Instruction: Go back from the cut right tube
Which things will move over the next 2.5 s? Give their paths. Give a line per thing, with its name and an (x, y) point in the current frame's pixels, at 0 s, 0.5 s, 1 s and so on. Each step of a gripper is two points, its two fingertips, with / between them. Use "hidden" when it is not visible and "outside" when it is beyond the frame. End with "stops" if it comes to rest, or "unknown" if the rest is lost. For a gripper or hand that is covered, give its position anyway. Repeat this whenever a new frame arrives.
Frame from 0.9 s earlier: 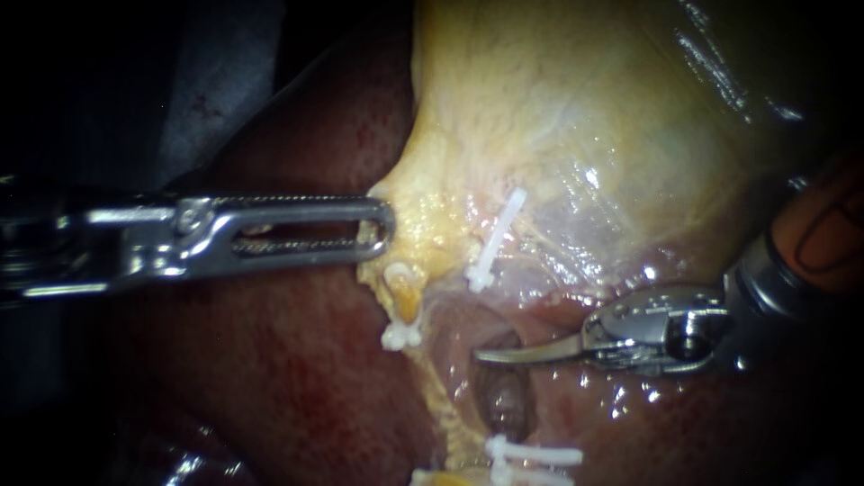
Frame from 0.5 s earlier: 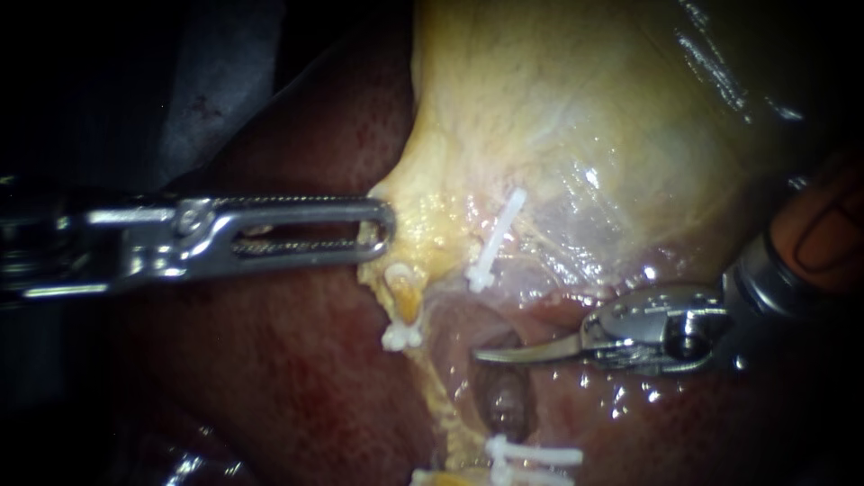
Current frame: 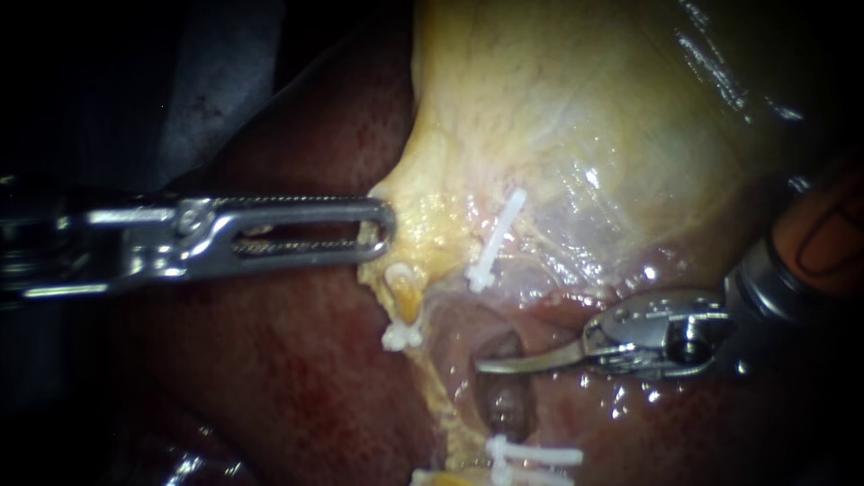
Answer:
yellow-green gallbladder: (583, 140) (583, 140) (583, 140) (586, 140) (595, 142) (602, 143)
left forceps gripper: (393, 231)/(389, 223) (393, 231)/(389, 223) (391, 229)/(387, 221) (399, 233)/(395, 224) (427, 251)/(423, 242) (450, 266)/(445, 257)
right scissors gripper: (475, 363)/(477, 367) (483, 353)/(488, 379) (516, 325)/(527, 367) (565, 282)/(582, 332) (581, 254)/(603, 318) (594, 232)/(620, 306)

